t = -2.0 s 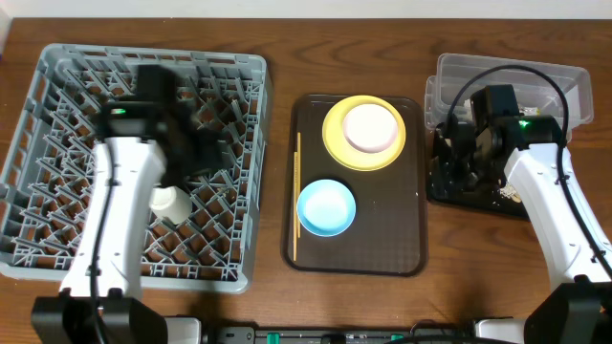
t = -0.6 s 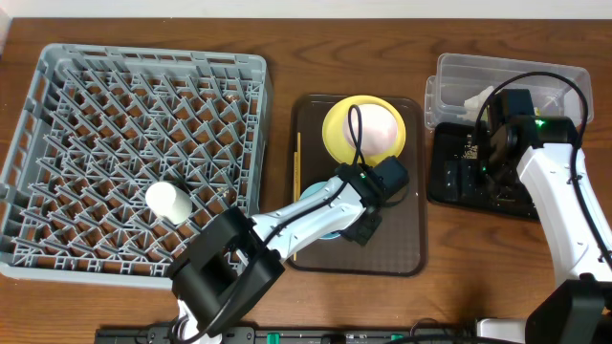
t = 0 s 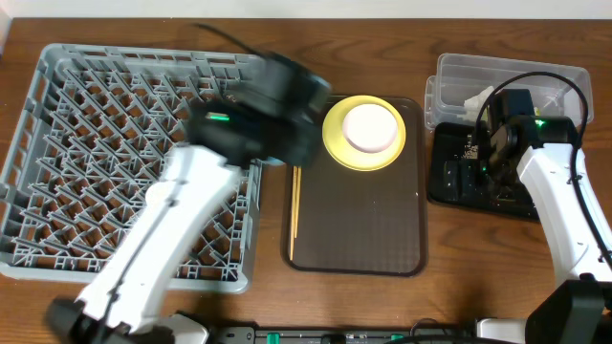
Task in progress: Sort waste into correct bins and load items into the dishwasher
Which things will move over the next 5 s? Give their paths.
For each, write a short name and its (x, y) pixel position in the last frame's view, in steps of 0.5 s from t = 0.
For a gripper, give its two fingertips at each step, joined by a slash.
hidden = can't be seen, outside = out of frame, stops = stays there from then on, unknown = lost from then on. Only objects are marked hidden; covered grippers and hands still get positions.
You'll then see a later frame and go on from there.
light blue bowl: (284, 136) (222, 98) (205, 85) (191, 88) (172, 101) hidden (166, 104) stops
left gripper: (298, 132)/(304, 141) (234, 94)/(234, 101) (208, 80)/(208, 85) (194, 86)/(192, 96) (178, 101)/(169, 124) (206, 102)/(197, 124) (313, 118)/(325, 138) (360, 126)/(379, 147) (372, 132)/(386, 146) (366, 128)/(376, 139) (321, 110)/(326, 118)
right gripper: (451, 182)/(480, 183) (451, 182)/(480, 183) (451, 182)/(480, 183) (451, 182)/(480, 183) (451, 182)/(480, 183) (451, 182)/(481, 184) (459, 186)/(513, 191) (462, 187)/(525, 193) stops

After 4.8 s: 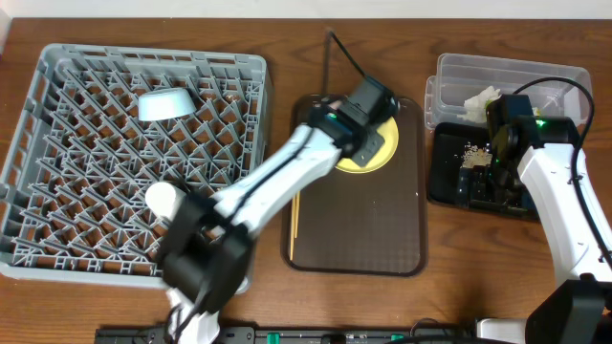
pale pink bowl: hidden (240, 94) (217, 107) (211, 118) (204, 129) (199, 138) stops
left gripper: (361, 124)/(369, 134) (261, 88)/(261, 96) (218, 90)/(218, 96) (202, 98)/(197, 113) (186, 106)/(176, 130) (183, 116)/(173, 145) (233, 138)/(243, 155) (283, 161)/(314, 164) (297, 167)/(327, 170) (298, 171)/(327, 173) (298, 174)/(327, 176)

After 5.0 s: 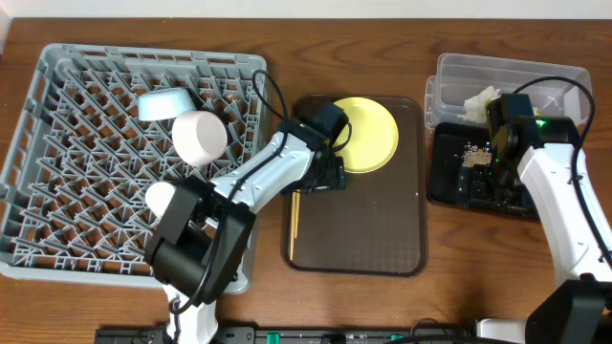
wooden chopstick: (298, 185) (299, 186) (304, 186) (312, 185) (316, 182) (295, 170) (259, 143) (251, 151) (243, 160) (244, 161) (245, 165)
left gripper: (298, 174)/(327, 176) (298, 177)/(327, 179) (303, 183)/(330, 183) (310, 183)/(326, 183) (313, 181)/(319, 181) (292, 172)/(299, 172) (255, 153)/(261, 154) (247, 155)/(254, 156) (240, 157)/(247, 158) (239, 157)/(249, 158) (237, 158)/(251, 160)

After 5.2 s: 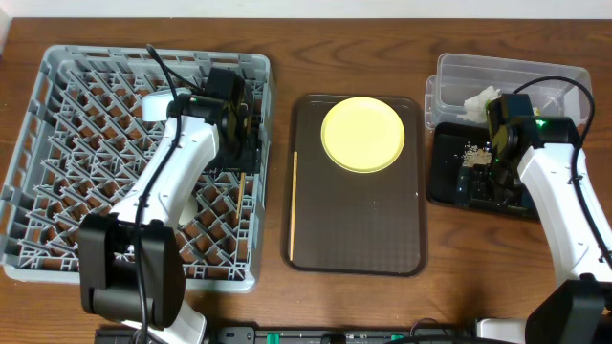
wooden chopstick: (294, 206) (294, 206) (294, 206) (299, 208) (305, 210) (281, 190) (238, 155) (243, 172) (249, 181) stops
left gripper: (236, 159)/(252, 161) (267, 169)/(287, 172) (298, 179)/(321, 183) (302, 183)/(318, 186) (305, 187)/(314, 189) (279, 171)/(286, 172) (235, 141)/(242, 141) (242, 153)/(249, 154) (243, 144)/(263, 147) (300, 137)/(324, 150) (346, 148)/(367, 165)

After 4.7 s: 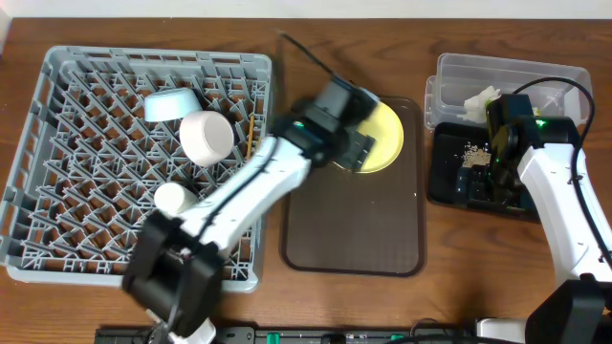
yellow plate: (361, 135) (358, 143) (345, 152) (316, 133) (284, 99) (257, 114) (256, 120) (256, 126) stops
left gripper: (338, 137)/(361, 156) (350, 156)/(371, 172) (358, 168)/(373, 180) (338, 150)/(345, 157) (294, 114)/(299, 120) (264, 97)/(264, 103) (237, 99)/(238, 117) (210, 101)/(213, 130) (176, 139)/(197, 160) (138, 212)/(188, 213) (118, 261)/(183, 252)
right gripper: (463, 187)/(526, 193) (463, 187)/(526, 193) (463, 187)/(526, 193) (463, 187)/(526, 193) (462, 187)/(525, 193) (461, 187)/(524, 193) (454, 165)/(519, 171) (447, 143)/(514, 148) (447, 159)/(516, 164) (458, 197)/(527, 199) (469, 226)/(533, 223)

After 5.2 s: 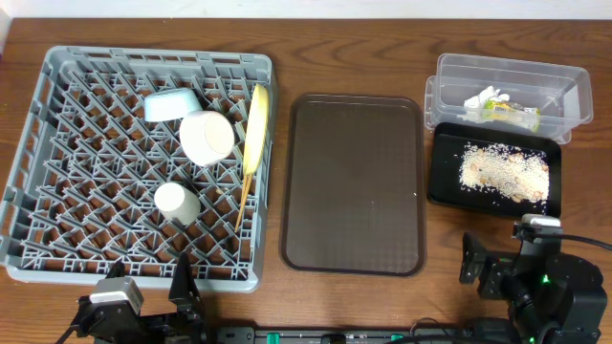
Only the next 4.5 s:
left gripper: (119, 262)/(184, 253) (119, 262)/(184, 253) (119, 262)/(184, 253) (119, 262)/(184, 253) (119, 262)/(184, 253) (119, 262)/(184, 253) (129, 250)/(188, 243) (143, 214)/(198, 209) (151, 193)/(203, 190) (149, 197)/(201, 191)
right gripper: (468, 234)/(532, 232) (465, 236)/(528, 235) (468, 194)/(531, 198) (446, 196)/(503, 205) stops

